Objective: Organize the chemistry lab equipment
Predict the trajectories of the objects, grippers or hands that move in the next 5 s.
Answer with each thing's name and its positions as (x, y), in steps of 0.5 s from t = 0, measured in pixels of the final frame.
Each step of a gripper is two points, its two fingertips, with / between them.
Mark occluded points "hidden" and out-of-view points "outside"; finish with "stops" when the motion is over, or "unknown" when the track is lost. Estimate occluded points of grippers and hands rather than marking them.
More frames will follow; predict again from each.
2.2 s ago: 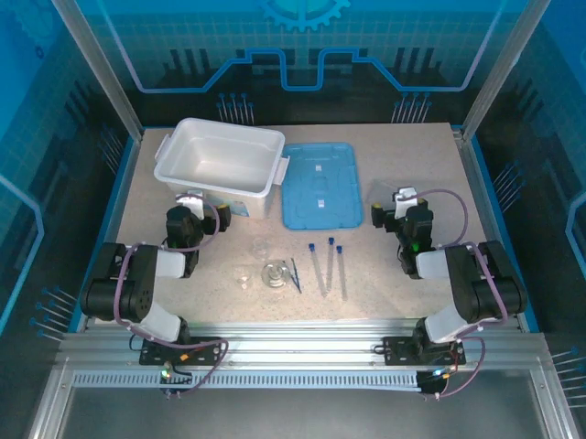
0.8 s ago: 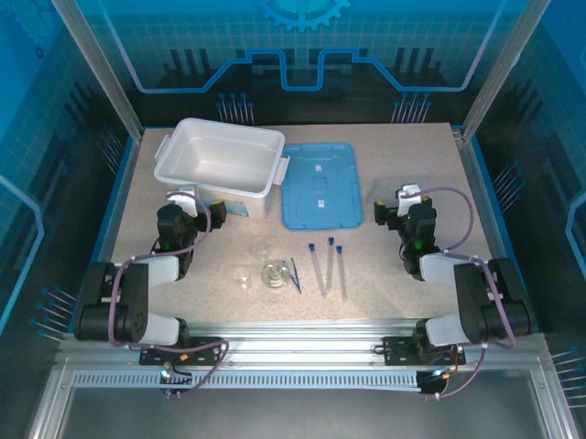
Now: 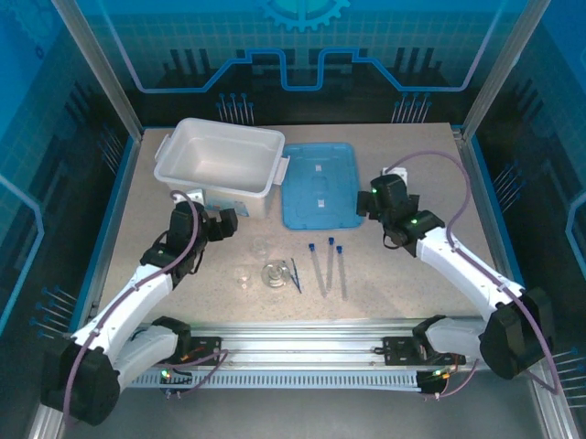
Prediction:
blue-capped test tube: (342, 273) (342, 273) (342, 273) (342, 273) (342, 273) (348, 269) (358, 240) (351, 205) (346, 202) (341, 199) (337, 196)
robot's left gripper: (196, 218)/(228, 213) (219, 232)/(248, 232) (253, 221)/(281, 226) (264, 220)/(291, 227) (265, 221)/(292, 228) (270, 218)/(296, 225) (291, 215)/(313, 221) (324, 219)/(340, 225) (331, 219)/(345, 223) (337, 219)/(339, 220) (330, 216)/(333, 217)
robot's right gripper: (368, 197)/(402, 199) (332, 233)/(356, 226) (337, 255)/(352, 252) (340, 262)/(351, 260) (340, 263)/(349, 261) (343, 261)/(346, 261) (360, 224)/(362, 224) (352, 192)/(354, 193) (341, 188)/(343, 189) (340, 186)/(342, 187) (344, 169)/(360, 176)

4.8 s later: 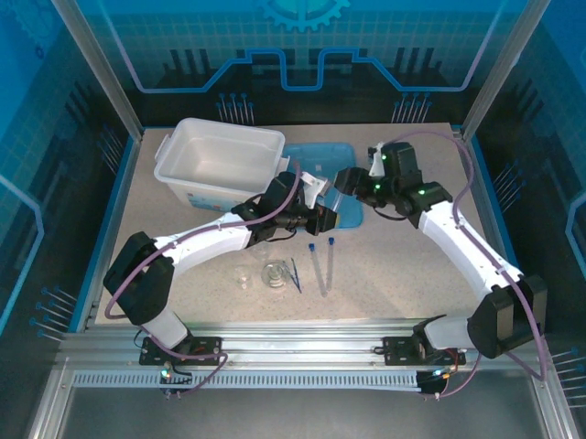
blue-capped test tube: (339, 198) (338, 198) (342, 204) (342, 205) (342, 206) (356, 195) (374, 182) (378, 168) stops
robot's left gripper: (335, 217)/(338, 218) (327, 212)/(329, 214) (329, 223)/(331, 226) (330, 223)/(332, 226) (327, 218)/(334, 227) (305, 194)/(331, 212) (297, 192)/(325, 202) (291, 202)/(319, 211) (286, 207)/(314, 215) stops
robot's right gripper: (337, 182)/(352, 189) (353, 177)/(366, 184) (350, 184)/(360, 189) (347, 191)/(350, 193) (347, 191)/(350, 192) (367, 184)/(371, 186) (384, 166)/(389, 167) (384, 154)/(389, 154) stops

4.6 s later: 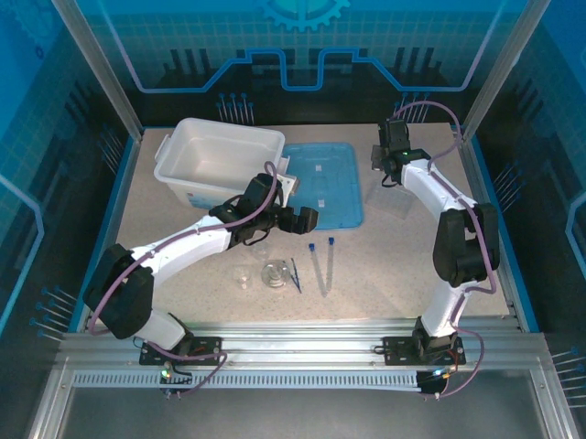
blue-capped test tube: (330, 264) (330, 264) (330, 264) (330, 264) (330, 264) (330, 264) (330, 264) (331, 264) (336, 264) (337, 236) (335, 211)
robot's left gripper: (286, 208)/(314, 216) (286, 208)/(314, 216) (285, 209)/(313, 217) (285, 209)/(313, 217) (285, 211)/(309, 218) (278, 223)/(303, 230) (275, 228)/(300, 235) (276, 226)/(301, 234) (276, 227)/(301, 235) (293, 226)/(316, 234) (318, 222)/(336, 228)
robot's right gripper: (385, 157)/(390, 157) (385, 158)/(389, 158) (384, 158)/(391, 159) (384, 159)/(395, 160) (360, 179)/(371, 180) (334, 238)/(345, 238) (328, 249)/(339, 249) (324, 248)/(335, 247) (330, 248)/(335, 247) (343, 216)/(348, 216) (335, 192)/(339, 193)

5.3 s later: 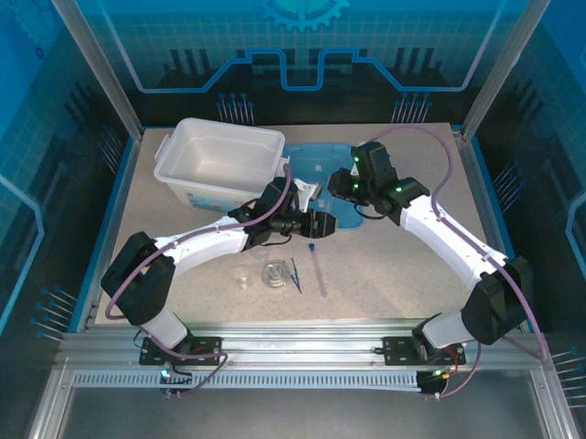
blue-capped test tube: (330, 204) (330, 207) (326, 207) (327, 209) (326, 211) (327, 212) (329, 213) (347, 209) (369, 190) (378, 180) (378, 179)
robot's left gripper: (324, 222)/(337, 225) (330, 223)/(333, 224) (323, 225)/(326, 226) (320, 229)/(322, 232) (318, 228)/(321, 231) (317, 227)/(320, 230) (310, 221)/(324, 233) (303, 212)/(328, 231) (300, 211)/(327, 228) (296, 216)/(322, 232) (295, 216)/(322, 232)
robot's right gripper: (332, 183)/(336, 185) (332, 187)/(336, 188) (343, 174)/(360, 181) (337, 185)/(349, 190) (329, 194)/(338, 197) (328, 197)/(332, 199) (330, 197)/(332, 198) (356, 187)/(360, 188) (384, 169)/(388, 169) stops

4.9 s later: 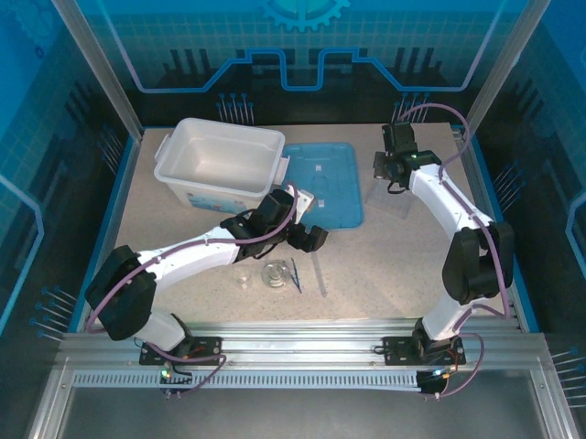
blue-capped test tube: (318, 270) (318, 270) (318, 270) (318, 270) (318, 270) (318, 270) (321, 270) (324, 269) (328, 269) (330, 242) (325, 221)
robot's left gripper: (296, 216)/(322, 232) (295, 216)/(321, 232) (295, 216)/(321, 232) (285, 213)/(312, 226) (275, 218)/(302, 228) (264, 232)/(291, 242) (263, 235)/(289, 244) (263, 236)/(290, 245) (265, 234)/(292, 243) (278, 232)/(303, 239) (300, 231)/(322, 234)
robot's right gripper: (386, 166)/(390, 167) (385, 170)/(390, 171) (383, 170)/(393, 171) (377, 163)/(390, 165) (326, 227)/(337, 225) (311, 249)/(323, 247) (312, 253)/(323, 250) (314, 254)/(322, 251) (316, 253)/(322, 251) (326, 228)/(331, 227) (318, 198)/(323, 199)

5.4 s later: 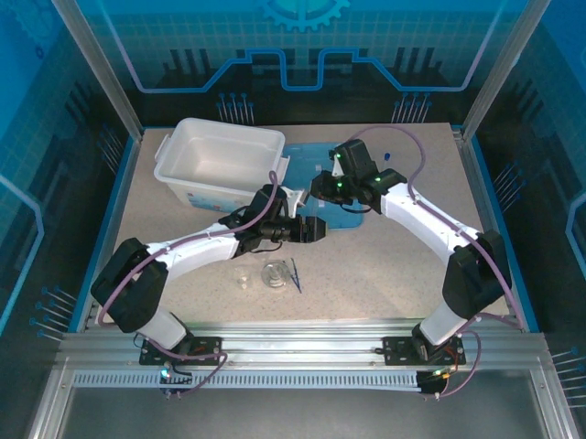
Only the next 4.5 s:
blue-capped test tube: (317, 209) (320, 208) (322, 207) (323, 208) (325, 212) (324, 215) (323, 216) (335, 214) (359, 204) (386, 189)
robot's left gripper: (312, 229)/(327, 230) (318, 229)/(323, 229) (319, 229)/(321, 229) (316, 227)/(319, 228) (318, 235)/(321, 237) (317, 233)/(320, 235) (317, 234)/(319, 236) (303, 223)/(324, 240) (290, 211)/(318, 227) (278, 212)/(308, 224)
robot's right gripper: (313, 190)/(317, 191) (318, 188)/(322, 190) (319, 188)/(324, 190) (325, 176)/(338, 180) (329, 188)/(341, 191) (328, 203)/(337, 206) (328, 206)/(332, 207) (335, 201)/(339, 202) (374, 179)/(379, 180) (399, 170)/(405, 171)

